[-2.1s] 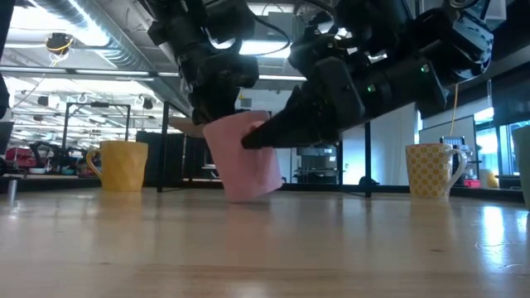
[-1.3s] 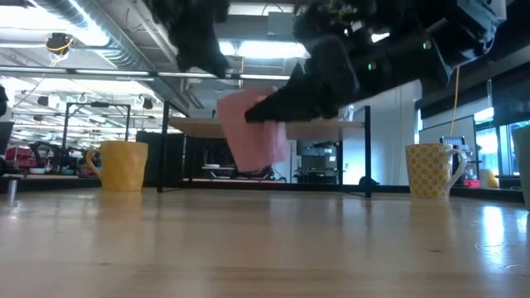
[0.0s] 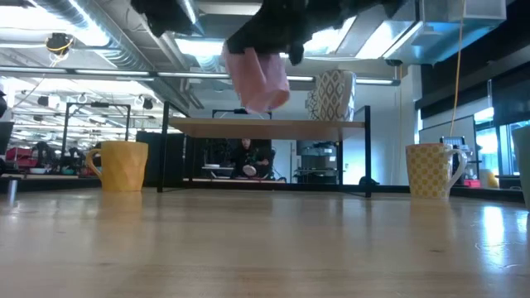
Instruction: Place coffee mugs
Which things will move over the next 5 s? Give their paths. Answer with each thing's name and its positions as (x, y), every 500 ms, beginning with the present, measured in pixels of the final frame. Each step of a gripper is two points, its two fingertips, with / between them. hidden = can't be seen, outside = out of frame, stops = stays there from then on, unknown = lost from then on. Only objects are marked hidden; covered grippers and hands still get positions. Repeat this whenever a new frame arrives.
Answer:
pink faceted mug: (257, 75) (228, 126) (207, 146) (205, 157) (205, 161) (205, 161) (205, 161) (203, 162) (202, 162) stops
robot's left gripper: (193, 33)/(191, 27) (192, 48)/(189, 41) (179, 60)/(175, 52) (180, 55)/(176, 46) (181, 55)/(177, 47) (178, 54)/(175, 46) (149, 35)/(142, 25) (137, 25)/(128, 15) stops
robot's right gripper: (227, 47)/(228, 48) (191, 104)/(192, 105) (172, 138)/(173, 138) (168, 153)/(175, 156) (201, 166)/(209, 169) (262, 100)/(270, 117) (205, 40)/(233, 60) (205, 114)/(234, 124) (186, 137)/(230, 149) (188, 145)/(217, 150) (194, 164)/(205, 165)

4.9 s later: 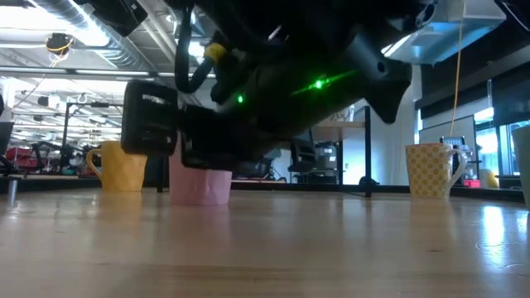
pink faceted mug: (200, 162) (194, 161) (205, 99) (230, 69) (256, 82) (270, 91) (276, 101) (279, 104) (285, 105) stops
robot's left gripper: (135, 25)/(125, 15) (135, 25)/(125, 15) (134, 5)/outside (140, 1)/outside (147, 6)/outside (156, 12)/(152, 6) stops
robot's right gripper: (192, 162)/(206, 164) (199, 161)/(203, 162) (208, 93)/(211, 93) (233, 59)/(236, 59) (254, 81)/(256, 80) (265, 86)/(267, 86) (270, 103)/(272, 102) (275, 108)/(277, 108) (280, 110)/(282, 110) (275, 112)/(285, 111) (272, 107)/(282, 106)

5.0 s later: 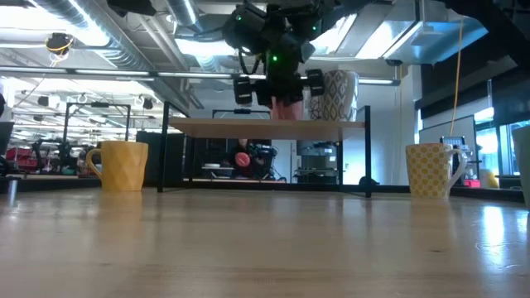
robot's left gripper: (155, 12)/(151, 6) (155, 12)/(151, 6) (155, 12)/(151, 6) (156, 13)/(151, 6) (167, 27)/(162, 13) (219, 32)/(220, 17) (254, 70)/(259, 65) (259, 105)/(264, 103) (268, 107)/(272, 105) (274, 106)/(279, 104) (270, 98)/(274, 94)
robot's right gripper: (272, 107)/(282, 106) (270, 101)/(281, 100) (266, 91)/(277, 90) (251, 48)/(263, 49) (323, 20)/(334, 22) (393, 36)/(400, 45) (380, 56)/(387, 59) (379, 73)/(385, 74) stops

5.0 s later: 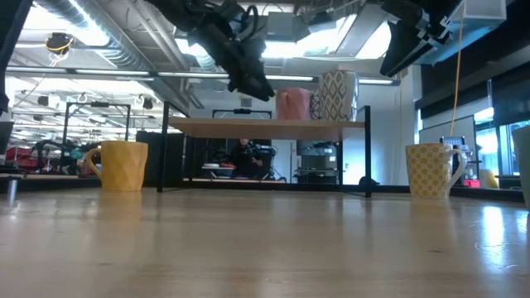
robot's left gripper: (270, 98)/(274, 94) (280, 101)/(284, 97) (290, 95)/(293, 91) (289, 88)/(292, 82) (298, 93)/(301, 88) (297, 96)/(300, 92) (295, 96)/(299, 92) (280, 45)/(283, 38) (218, 20)/(219, 11) (184, 44)/(182, 34) (187, 60)/(186, 53)
robot's right gripper: (381, 75)/(387, 76) (381, 75)/(387, 76) (381, 75)/(387, 76) (381, 75)/(387, 76) (382, 75)/(388, 76) (382, 75)/(388, 76) (382, 75)/(388, 76) (378, 64)/(383, 67) (360, 52)/(366, 57) (358, 68)/(375, 77) (414, 83)/(428, 83)

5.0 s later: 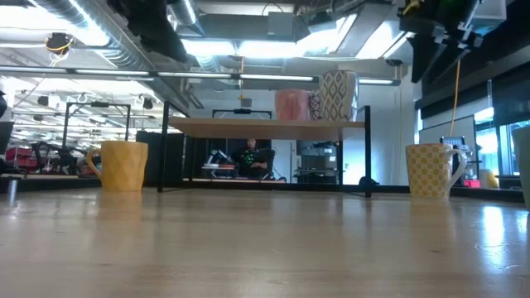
white mug with yellow dots: (432, 171) (432, 171) (432, 171) (432, 171) (432, 171) (432, 171) (432, 171) (432, 171) (429, 171) (429, 160) (429, 150)
robot's right gripper: (414, 83)/(428, 83) (431, 81)/(442, 80) (452, 122)/(466, 119) (437, 136)/(441, 133) (427, 153)/(423, 147) (425, 161)/(422, 155) (424, 161)/(421, 158) (422, 161)/(421, 159) (422, 160)/(421, 159) (421, 160)/(421, 160) (425, 138)/(425, 137)

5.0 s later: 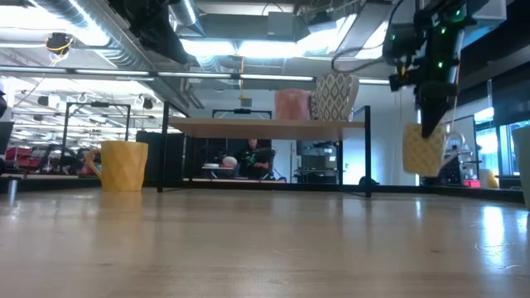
white mug with yellow dots: (429, 150) (408, 142) (388, 135) (367, 127) (338, 148) (319, 160) (316, 161) stops
robot's left gripper: (187, 62)/(187, 57) (187, 62)/(187, 57) (182, 67)/(183, 62) (177, 67)/(177, 59) (165, 61)/(158, 51) (162, 56)/(154, 45) stops
robot's right gripper: (425, 138)/(425, 137) (433, 111)/(433, 111) (422, 100)/(422, 101) (367, 106)/(367, 106) (308, 131)/(308, 131) (305, 137)/(306, 137) (299, 137)/(303, 139) (292, 66)/(304, 78) (328, 80)/(339, 90) (322, 60)/(337, 72) (380, 95)/(394, 105)

